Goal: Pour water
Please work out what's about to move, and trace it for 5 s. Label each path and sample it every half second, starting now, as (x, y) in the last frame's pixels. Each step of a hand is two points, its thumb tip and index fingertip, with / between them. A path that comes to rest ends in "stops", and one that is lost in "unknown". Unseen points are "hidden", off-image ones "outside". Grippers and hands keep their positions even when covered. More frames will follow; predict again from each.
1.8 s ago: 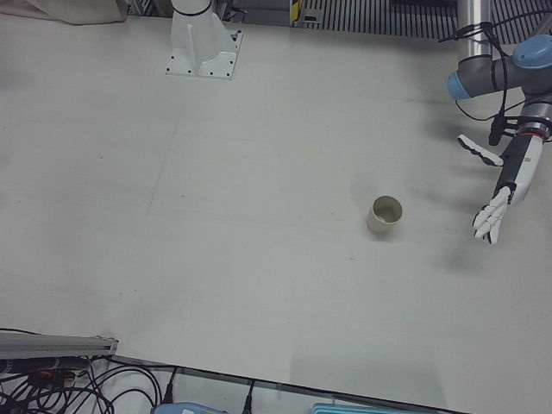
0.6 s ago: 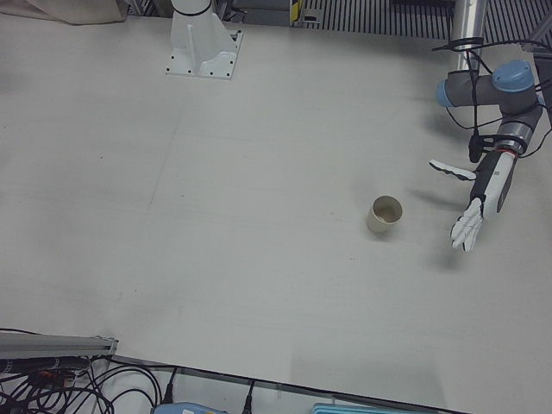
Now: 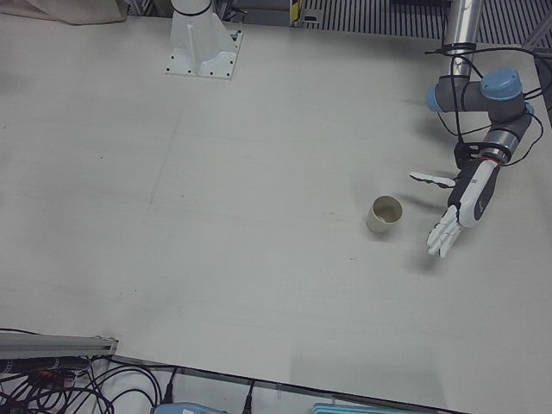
beige cup: (385, 214) (385, 214) (385, 214) (386, 213) (383, 210) (379, 207) (374, 204) (375, 202) (379, 200) (383, 197) (386, 194)
right robot hand: (411, 174)/(428, 244) (395, 179)/(406, 247) (381, 184)/(385, 248) (375, 190)/(373, 228) (371, 191)/(366, 220) (368, 188)/(360, 217) (366, 186)/(354, 213) (362, 187)/(354, 212) (362, 188)/(358, 210) (364, 188)/(362, 207) (366, 188)/(365, 205)

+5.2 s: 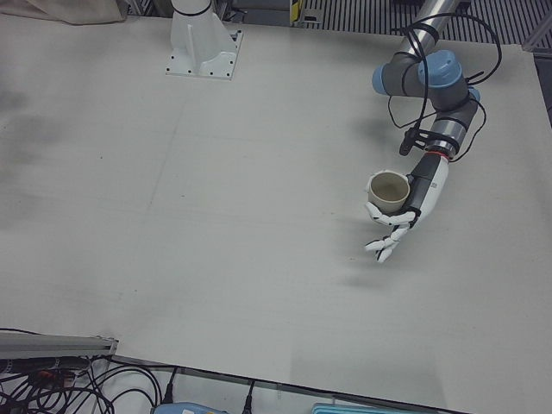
beige cup: (387, 193) (304, 175) (221, 157) (147, 140) (122, 129) (126, 130) (201, 159) (277, 189) (323, 208) (338, 214) (352, 220)
right robot hand: (367, 188)/(367, 204) (289, 167)/(284, 186) (211, 145)/(200, 168) (142, 126)/(127, 150) (117, 115)/(100, 136) (121, 116)/(104, 135) (194, 145)/(180, 166) (267, 173)/(256, 197) (312, 192)/(304, 217) (325, 199)/(318, 223) (337, 207)/(333, 230)

